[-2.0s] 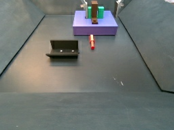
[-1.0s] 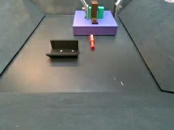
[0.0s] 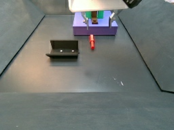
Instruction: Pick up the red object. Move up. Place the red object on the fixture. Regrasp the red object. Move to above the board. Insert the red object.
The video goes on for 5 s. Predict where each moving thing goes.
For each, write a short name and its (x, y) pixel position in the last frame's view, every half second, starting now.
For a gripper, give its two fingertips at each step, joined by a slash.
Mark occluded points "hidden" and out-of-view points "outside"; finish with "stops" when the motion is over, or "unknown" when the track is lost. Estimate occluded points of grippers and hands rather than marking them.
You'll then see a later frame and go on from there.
gripper: (88, 28)/(108, 27) (87, 32)/(107, 31) (88, 33)/(106, 33) (88, 36)/(106, 35) (85, 35)/(102, 35) (83, 35)/(99, 35) (83, 38)/(99, 37) (83, 38)/(99, 38) (87, 39)/(94, 39) stops

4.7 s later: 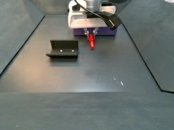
red peg: (92, 42) (91, 40) (90, 36) (89, 31) (84, 30) (79, 29) (74, 30) (73, 31) (70, 33) (65, 38) (65, 39)
gripper: (87, 38)/(94, 38) (86, 38)/(93, 38) (86, 30)/(93, 30) (84, 29)/(91, 29) (79, 26)/(87, 26) (75, 22)/(83, 23) (68, 24)/(77, 25) (68, 24)/(77, 25) (65, 26)/(74, 27) (61, 31)/(70, 32) (61, 33)/(69, 34)

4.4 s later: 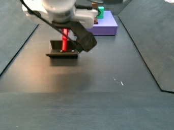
red peg: (65, 38) (65, 39) (65, 40) stops
gripper: (60, 30)/(69, 31) (61, 33)/(69, 34) (61, 35)/(69, 36) (55, 34)/(74, 37) (55, 22)/(76, 26) (51, 16)/(72, 20) (49, 16)/(70, 21) (50, 17)/(71, 20) (50, 19)/(72, 22) (49, 26)/(69, 28) (52, 30)/(72, 32)

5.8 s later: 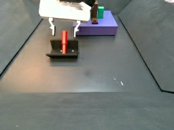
red peg: (64, 42) (64, 42) (64, 42) (64, 41) (65, 41) (64, 36) (59, 7) hidden hidden hidden hidden
gripper: (54, 35)/(73, 37) (54, 37)/(73, 39) (59, 37)/(68, 38) (60, 37)/(69, 38) (62, 36)/(71, 37) (62, 35)/(70, 36) outside outside outside outside outside

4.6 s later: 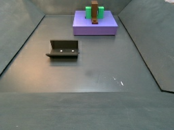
red peg: hidden hidden (95, 0) (93, 2) (95, 9) (96, 10) (95, 10) (95, 10) (95, 12) (94, 14) (94, 17)
gripper: outside outside outside outside (90, 3)/(97, 3) (92, 5)/(99, 4) (90, 4)/(98, 4) (90, 5)/(97, 4) (90, 7)/(97, 7) (90, 12)/(97, 12) (90, 13)/(97, 12)

